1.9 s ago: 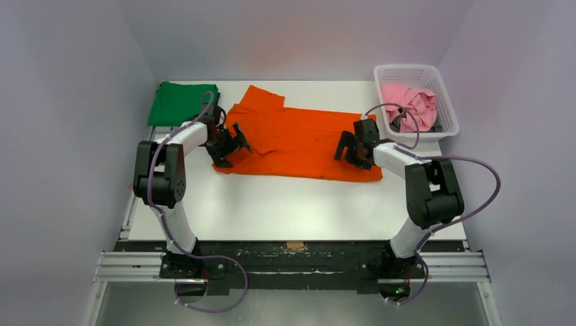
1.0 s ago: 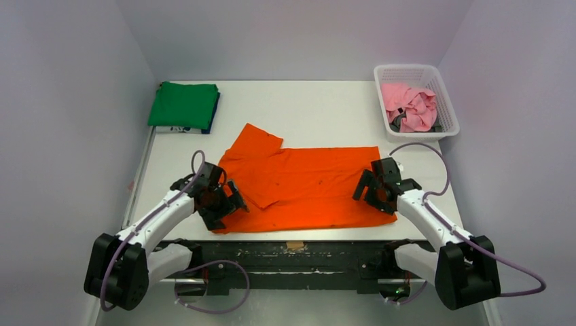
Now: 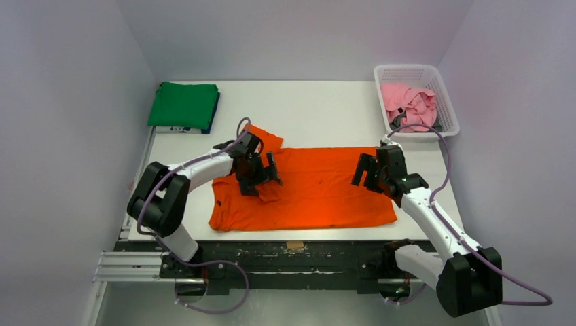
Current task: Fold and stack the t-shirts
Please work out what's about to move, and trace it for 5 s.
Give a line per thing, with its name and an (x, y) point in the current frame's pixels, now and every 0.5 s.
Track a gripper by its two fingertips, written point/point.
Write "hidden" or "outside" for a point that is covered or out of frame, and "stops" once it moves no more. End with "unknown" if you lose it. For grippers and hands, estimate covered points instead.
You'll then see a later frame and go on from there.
robot's left gripper: (260, 194)/(281, 184) (265, 169)/(287, 161) (250, 200)/(273, 191) (258, 190)/(280, 182) (269, 170)/(291, 162) (256, 127)/(277, 117) (245, 118)/(261, 105) (248, 127)/(263, 118) (250, 133)/(251, 133) (249, 129)/(249, 129) (257, 122)/(257, 122)
robot's right gripper: (354, 179)/(375, 185) (354, 179)/(375, 185) (354, 180)/(375, 186) (353, 181)/(374, 186) (354, 180)/(375, 186) (355, 166)/(377, 173) (354, 162)/(375, 169) (353, 161)/(374, 168) (354, 159)/(375, 166) (357, 140)/(376, 148) (365, 141)/(381, 147)

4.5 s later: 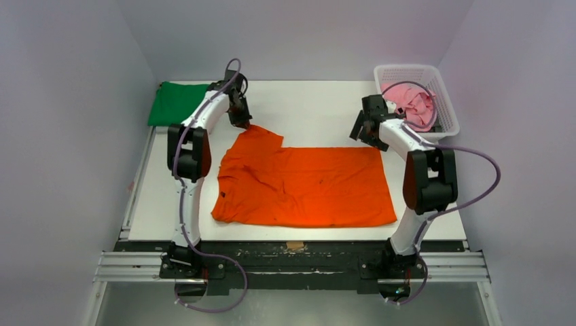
orange t-shirt: (301, 185) (301, 185) (301, 185) (301, 185) (302, 185) (304, 191) (304, 195) (304, 195) (309, 189) (314, 174) (306, 174)
robot's left gripper: (249, 128)/(249, 128) (257, 123)/(257, 123) (254, 129)/(254, 129) (252, 132)/(252, 132) (246, 140)/(246, 140) (234, 162)/(234, 162) (229, 196)/(231, 195) (220, 210)/(243, 199) (254, 185)/(271, 170) (275, 128)/(290, 114) (283, 123)/(296, 106)
robot's right gripper: (358, 138)/(377, 146) (365, 141)/(382, 147) (372, 148)/(379, 151) (377, 149)/(377, 149) (381, 150)/(381, 150) (386, 159)/(386, 159) (386, 174)/(387, 175) (370, 167)/(390, 175) (334, 173)/(353, 176) (331, 167)/(350, 170) (312, 202)/(331, 203)

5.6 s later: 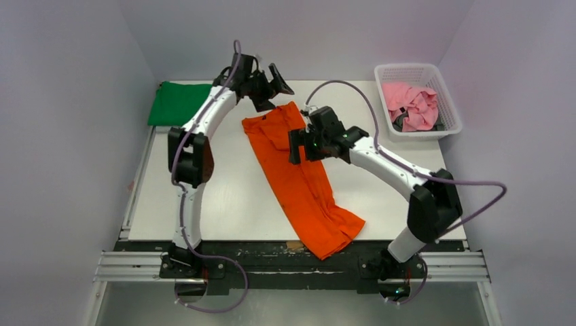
orange t-shirt: (301, 180) (301, 185) (309, 172) (318, 156) (319, 156) (319, 156) (319, 157) (319, 160) (319, 146) (319, 139) (318, 136)
robot's left gripper: (277, 106)/(293, 93) (225, 153)/(245, 140) (228, 161)/(248, 148) (245, 156)/(264, 145) (267, 212)/(287, 208) (282, 221)/(294, 219) (294, 221)/(294, 221) (293, 226)/(293, 226) (299, 173)/(299, 173) (296, 146)/(296, 146) (291, 135)/(299, 131)
robot's right gripper: (290, 161)/(311, 156) (267, 140)/(285, 132) (284, 120)/(304, 117) (305, 102)/(324, 106) (317, 132)/(337, 133) (343, 207)/(357, 210) (347, 217)/(347, 217) (346, 222)/(346, 222) (341, 174)/(341, 174) (341, 147)/(341, 147) (340, 134)/(346, 138)

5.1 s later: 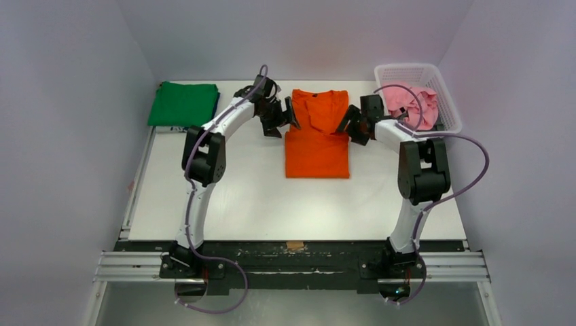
orange t-shirt: (318, 135) (318, 135) (318, 135) (318, 135) (317, 141) (313, 161) (308, 169) (312, 161) (312, 154) stops
robot's left gripper: (283, 136)/(300, 128) (269, 164)/(287, 157) (276, 179)/(290, 174) (285, 178)/(292, 175) (292, 177)/(292, 177) (276, 196)/(276, 196) (277, 171)/(277, 171) (289, 134)/(289, 134) (285, 124)/(285, 124) (275, 130)/(288, 120) (271, 149)/(288, 141)
robot's right gripper: (337, 130)/(350, 138) (341, 158)/(355, 165) (341, 172)/(347, 176) (346, 177)/(346, 177) (345, 177)/(345, 177) (343, 204)/(343, 204) (342, 179)/(342, 179) (347, 143)/(347, 143) (345, 132)/(345, 132) (339, 119)/(352, 128) (351, 130)/(368, 138)

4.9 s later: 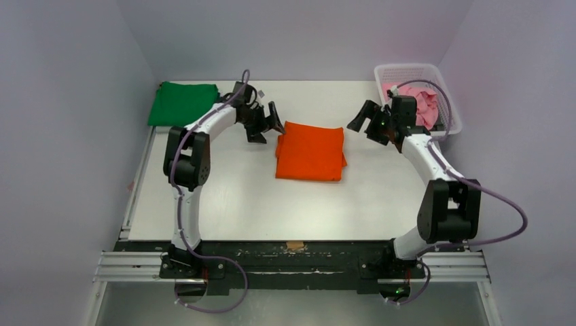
orange t-shirt: (311, 152) (311, 152) (318, 154) (285, 146) (234, 121) (220, 108) (206, 95) (199, 88) (196, 95) (191, 102) (186, 104)
robot's left gripper: (268, 142)/(285, 133) (284, 150)/(296, 146) (301, 151)/(301, 151) (266, 135)/(266, 135) (218, 99)/(218, 99) (191, 82)/(191, 82) (184, 81)/(184, 81) (181, 73)/(181, 73) (174, 81)/(174, 81) (166, 86)/(169, 85) (140, 78)/(166, 69)
robot's right gripper: (349, 126)/(366, 134) (356, 129)/(375, 136) (355, 132)/(374, 139) (356, 133)/(375, 139) (358, 132)/(377, 139) (358, 133)/(378, 140) (359, 133)/(379, 140) (360, 133)/(380, 141) (361, 136)/(382, 145) (365, 138)/(385, 147) (377, 137)/(400, 148)

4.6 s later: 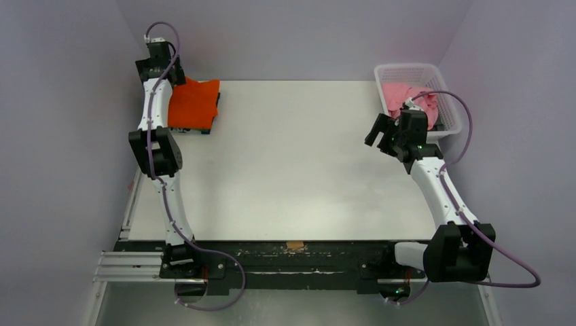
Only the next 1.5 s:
robot's left gripper: (150, 86)/(174, 81) (152, 75)/(178, 63) (208, 168)/(232, 159) (193, 177)/(217, 166)
robot's right gripper: (367, 138)/(388, 147) (379, 140)/(402, 152) (383, 155)/(405, 168) (384, 163)/(404, 178)

